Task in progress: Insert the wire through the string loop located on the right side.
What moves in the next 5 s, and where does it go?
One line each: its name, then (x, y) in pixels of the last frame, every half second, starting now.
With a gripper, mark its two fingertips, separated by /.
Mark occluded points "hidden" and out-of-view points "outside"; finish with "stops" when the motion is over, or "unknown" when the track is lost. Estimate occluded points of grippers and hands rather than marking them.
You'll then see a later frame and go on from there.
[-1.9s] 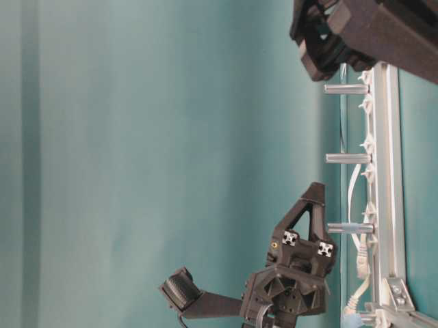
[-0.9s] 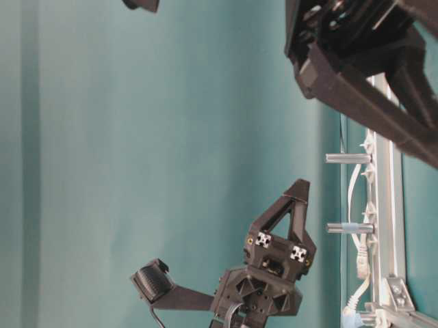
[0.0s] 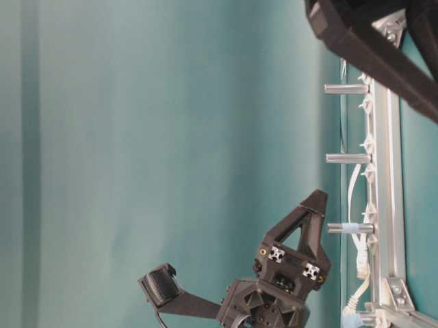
left gripper: (323, 191)/(322, 193) (328, 193)/(327, 194) (341, 201)/(340, 202) (350, 209)/(348, 210) (350, 209)/(349, 210) (350, 209)/(349, 210) (353, 210)/(351, 211) (355, 209)/(353, 210) (352, 203)/(350, 204) (353, 199)/(350, 201) (358, 200)/(355, 202)

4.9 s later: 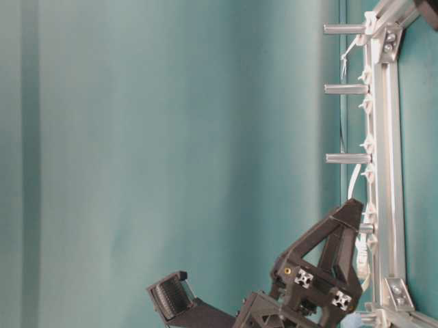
left gripper: (359, 200)/(355, 203) (356, 195)/(354, 197) (354, 190)/(352, 192) (352, 188)/(350, 190) (351, 185)/(349, 187) (349, 182)/(347, 184) (349, 180)/(347, 182) (348, 179)/(346, 181) (345, 177)/(343, 179) (344, 171)/(342, 173) (348, 165)/(344, 168)

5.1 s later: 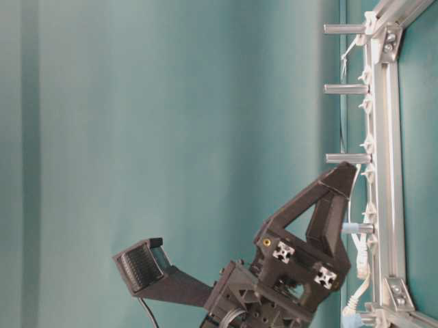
left gripper: (352, 164)/(346, 167) (366, 169)/(349, 173) (396, 179)/(374, 180) (436, 194)/(414, 189) outside outside outside outside outside outside outside

